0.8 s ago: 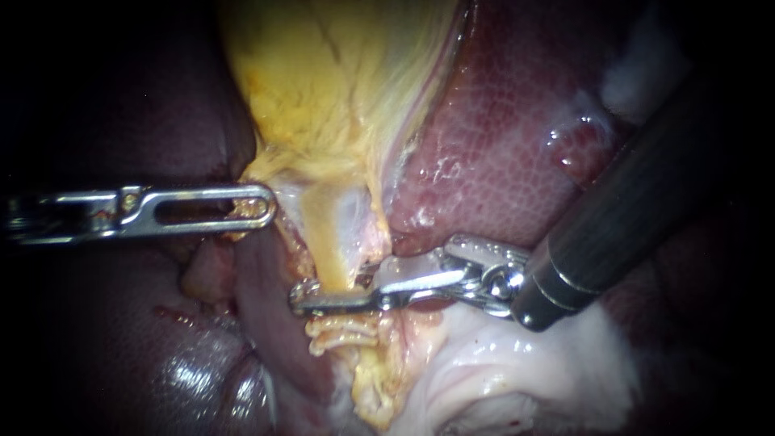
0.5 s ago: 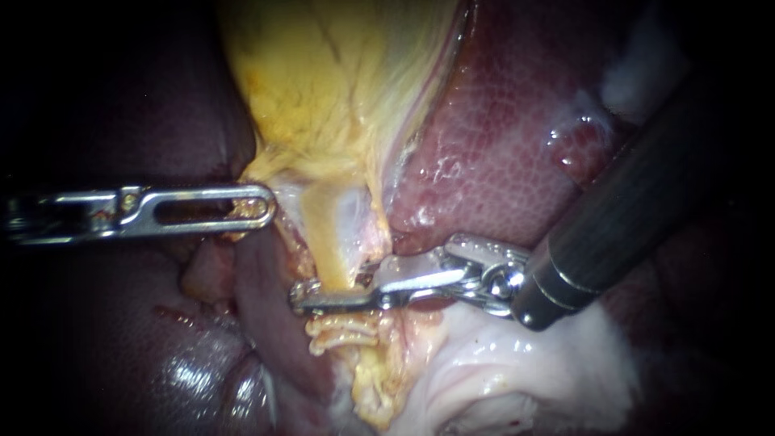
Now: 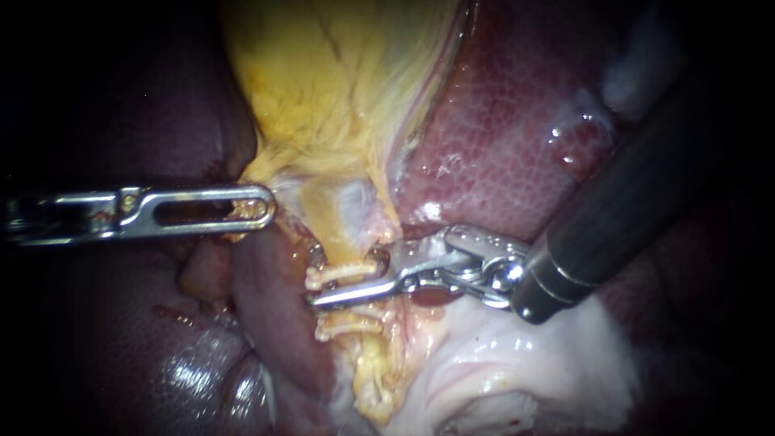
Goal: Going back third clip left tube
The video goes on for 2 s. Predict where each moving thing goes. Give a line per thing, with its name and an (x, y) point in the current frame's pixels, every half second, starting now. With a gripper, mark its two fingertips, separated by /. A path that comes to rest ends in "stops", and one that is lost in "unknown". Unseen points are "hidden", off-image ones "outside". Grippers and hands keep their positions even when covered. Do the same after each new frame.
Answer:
white surgical clip: (341, 274) (344, 279) (342, 283) (357, 291) (368, 297)
yellow gallbladder with duct: (344, 131) (345, 132) (344, 133) (358, 136) (368, 138)
left gripper: (275, 205)/(271, 212) (275, 205)/(271, 212) (275, 206)/(271, 213) (316, 220)/(312, 228) (348, 231)/(343, 239)
right gripper: (312, 256)/(310, 302) (380, 251)/(372, 304) (456, 214)/(467, 281) (467, 212)/(481, 281) (464, 216)/(478, 285)

